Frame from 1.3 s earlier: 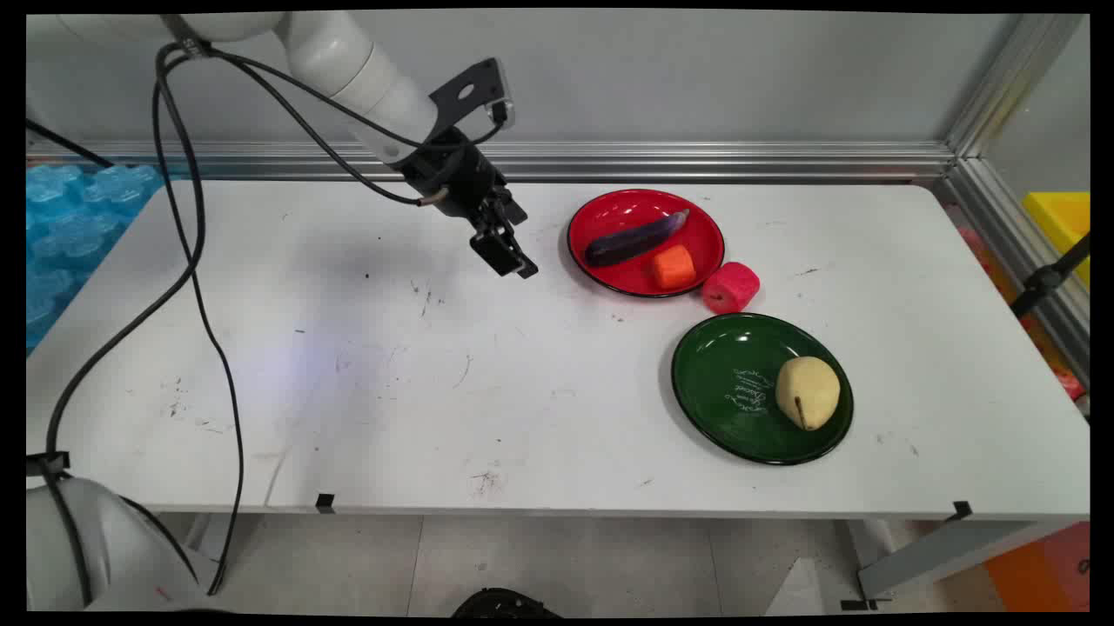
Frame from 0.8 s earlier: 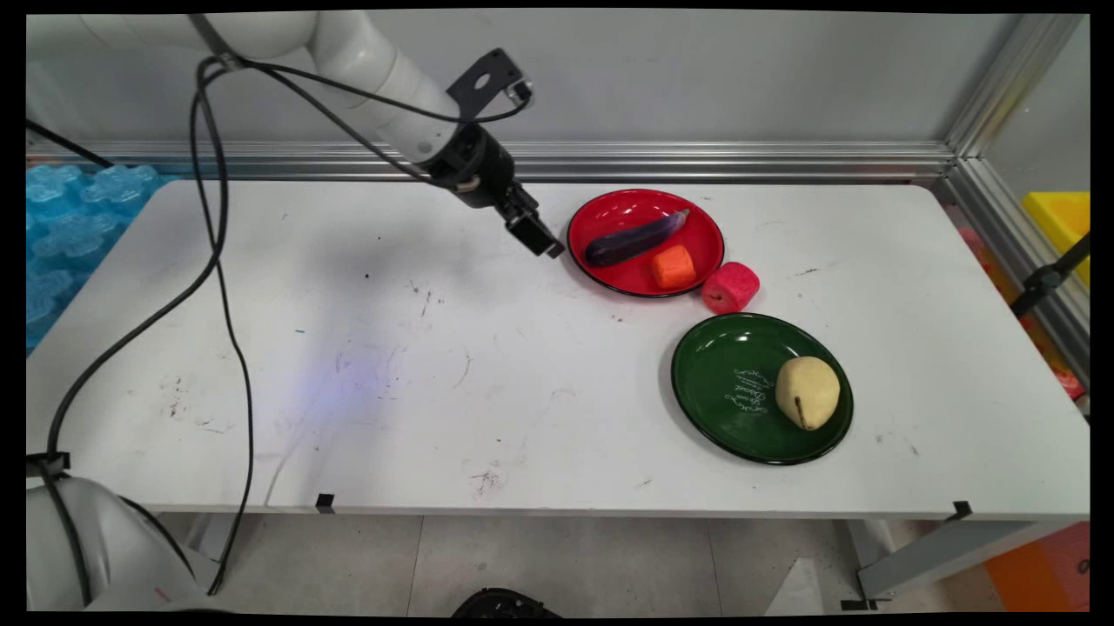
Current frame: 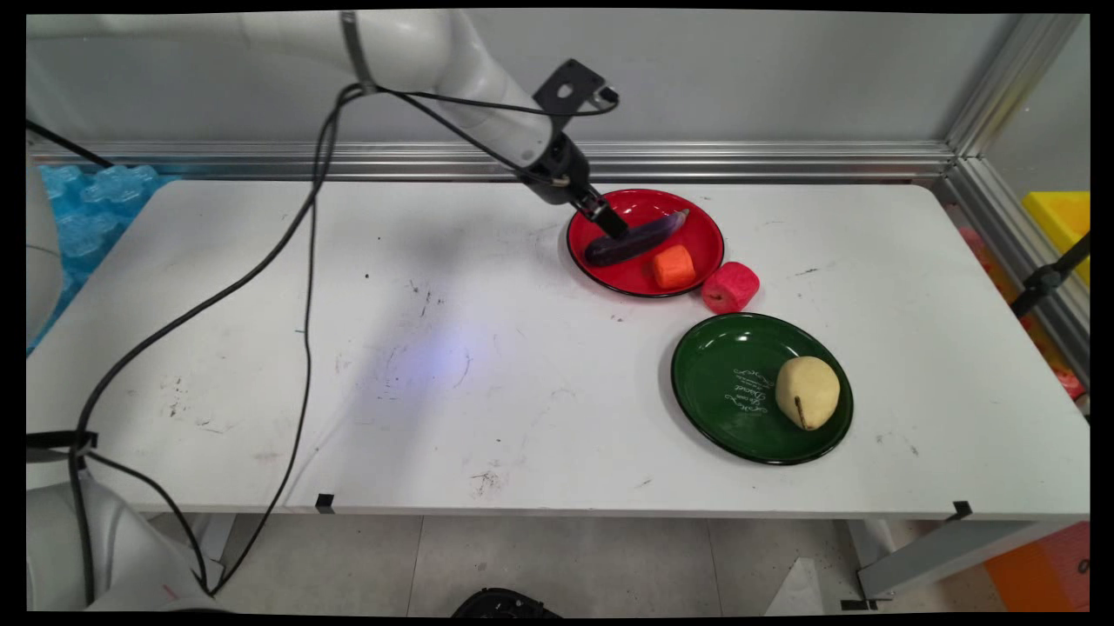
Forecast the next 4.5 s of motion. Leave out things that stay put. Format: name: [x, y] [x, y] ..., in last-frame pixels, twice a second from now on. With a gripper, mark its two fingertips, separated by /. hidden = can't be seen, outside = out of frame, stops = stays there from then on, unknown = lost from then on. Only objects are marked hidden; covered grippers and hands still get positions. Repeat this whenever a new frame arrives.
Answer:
purple eggplant: [634, 240] [634, 240] [634, 240] [630, 231] [625, 217] [615, 208] [594, 230] [591, 263] [589, 296] [587, 327]
robot gripper: [621, 238]/[623, 228] [628, 240]/[625, 230] [634, 243]/[628, 232] [635, 236]/[626, 224] [628, 223]/[621, 210] [605, 217]/[609, 204] [573, 243]/[580, 224] [566, 274]/[573, 255] [558, 304]/[567, 285] [552, 332]/[560, 313]

